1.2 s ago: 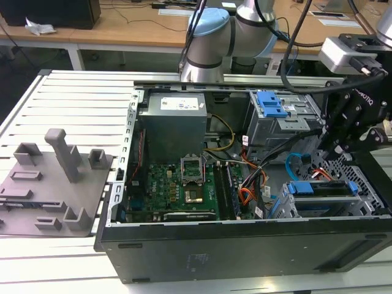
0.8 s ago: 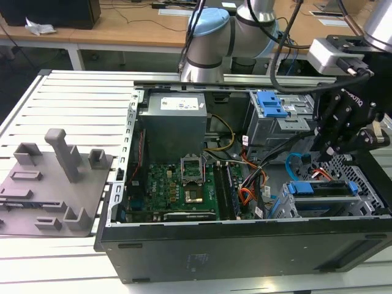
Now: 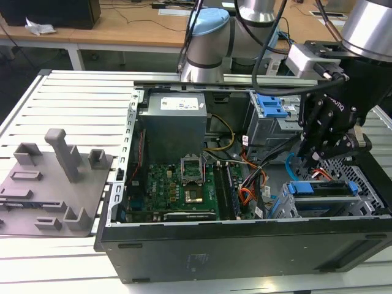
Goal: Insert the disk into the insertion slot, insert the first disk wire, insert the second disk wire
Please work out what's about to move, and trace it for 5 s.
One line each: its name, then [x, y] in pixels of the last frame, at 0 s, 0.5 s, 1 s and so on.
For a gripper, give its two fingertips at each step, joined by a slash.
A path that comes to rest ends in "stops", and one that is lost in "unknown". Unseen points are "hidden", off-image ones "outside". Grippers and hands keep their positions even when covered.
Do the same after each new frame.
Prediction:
blue SATA data cable: [294, 165] [294, 165] [294, 165] [294, 165] [294, 165] [296, 164] [297, 165] [298, 167] [299, 167] [300, 167] [303, 168]
gripper: [304, 154]/[310, 163] [303, 155]/[309, 164] [304, 157]/[307, 163] [304, 158]/[306, 161] [304, 158]/[306, 161] [310, 158]/[312, 161] [312, 162]/[314, 165] [314, 165]/[316, 168] [315, 168]/[317, 171] [314, 167]/[315, 170] [318, 171]/[320, 174]

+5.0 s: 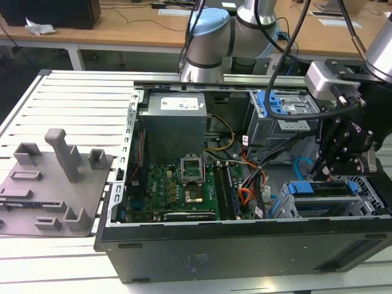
gripper: [318, 171]/[320, 174] [322, 173]/[323, 176] [324, 174]/[326, 178] [325, 177]/[326, 180] [325, 178]/[327, 182] [325, 179]/[326, 183] [324, 178]/[327, 185] [329, 171]/[332, 178] [333, 170]/[333, 170] [325, 170]/[325, 170] [323, 170]/[323, 170]

